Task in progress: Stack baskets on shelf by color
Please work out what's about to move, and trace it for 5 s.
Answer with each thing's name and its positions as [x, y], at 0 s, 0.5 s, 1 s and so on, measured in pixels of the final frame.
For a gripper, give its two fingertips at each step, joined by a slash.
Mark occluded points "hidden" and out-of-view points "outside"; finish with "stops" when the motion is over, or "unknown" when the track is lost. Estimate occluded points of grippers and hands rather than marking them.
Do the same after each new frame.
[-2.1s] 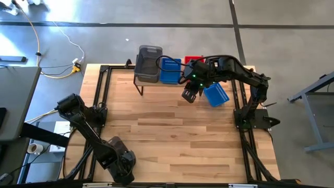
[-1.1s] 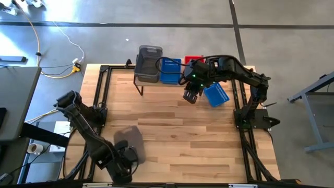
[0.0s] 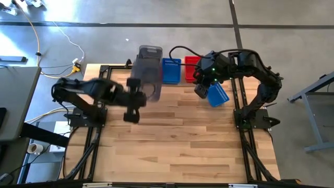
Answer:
translucent gray bin: [147, 80] [144, 55] [144, 49] [148, 52] [147, 53] [147, 55] [148, 59] stops
robot's left gripper: [144, 102]/[144, 102] [140, 76]/[140, 76] [139, 66]/[139, 66] [141, 68]/[141, 68] [142, 70]/[142, 70] [142, 71]/[142, 71] [143, 70]/[142, 71] [143, 67]/[143, 70] [145, 70]/[145, 73] [138, 58]/[138, 60] [128, 55]/[130, 57]
robot's right gripper: [193, 82]/[195, 79] [193, 81]/[195, 78] [194, 78]/[196, 75] [194, 76]/[197, 73] stops

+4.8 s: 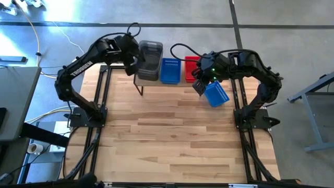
blue slotted basket: [216, 94] [216, 94] [216, 94] [216, 94] [216, 94] [215, 94] [214, 94] [214, 94] [214, 94] [214, 94] [219, 102]
robot's left gripper: [130, 56]/[131, 58] [128, 59]/[130, 62] [133, 68]/[134, 69] [135, 72]/[136, 74] [136, 68]/[138, 69] [141, 77]/[142, 79] [141, 92]/[142, 93] [137, 94]/[138, 96] stops
robot's right gripper: [194, 77]/[197, 74] [195, 73]/[197, 70] [195, 73]/[198, 70] [203, 70]/[205, 66] [214, 77]/[216, 74] [223, 95]/[225, 92] [223, 107]/[224, 104] [219, 110]/[219, 105] [218, 108]/[218, 103] [218, 108]/[218, 104] [221, 110]/[221, 110]

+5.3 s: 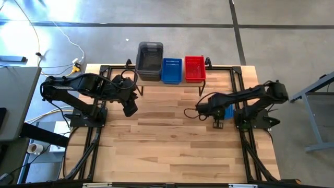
blue slotted basket: [222, 108] [209, 112] [197, 107] [190, 90] [188, 68] [185, 45] [177, 56] [172, 64] [173, 64] [173, 66] [173, 69]
robot's left gripper: [137, 95]/[138, 97] [137, 95]/[138, 97] [137, 95]/[138, 97] [137, 95]/[138, 97] [137, 92]/[138, 94] [136, 89]/[137, 91] stops
robot's right gripper: [220, 117]/[220, 117] [206, 123]/[206, 123] [193, 120]/[193, 120] [186, 98]/[186, 98] [190, 62]/[190, 62] [184, 61]/[184, 61] [175, 75]/[175, 75] [175, 77]/[175, 77] [177, 78]/[177, 78] [177, 78]/[177, 77] [176, 78]/[176, 75]

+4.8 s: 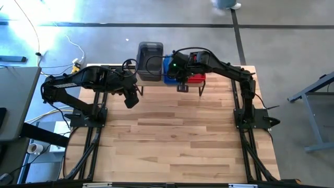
robot's left gripper: [136, 88]/[137, 90] [136, 88]/[137, 90] [136, 88]/[137, 90] [136, 88]/[137, 90] [136, 88]/[137, 90] [136, 88]/[137, 90] [136, 88]/[137, 90] [136, 88]/[137, 90] [136, 97]/[137, 99] [133, 108]/[133, 110] [132, 113]/[132, 114]
robot's right gripper: [176, 78]/[177, 76] [175, 76]/[175, 73] [174, 89]/[174, 86] [168, 93]/[168, 90] [165, 83]/[166, 81] [169, 85]/[169, 82] [177, 84]/[178, 82] [178, 86]/[179, 83] [177, 85]/[178, 83] [183, 85]/[184, 82] [200, 87]/[202, 85]

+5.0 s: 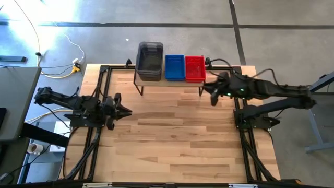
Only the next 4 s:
robot's left gripper: [132, 113]/[132, 114] [135, 109]/[135, 111] [136, 107]/[136, 109] [136, 105]/[136, 106] stops
robot's right gripper: [200, 87]/[202, 85] [217, 85]/[218, 83] [222, 89]/[223, 87] [219, 93]/[220, 92] [211, 99]/[212, 98] stops

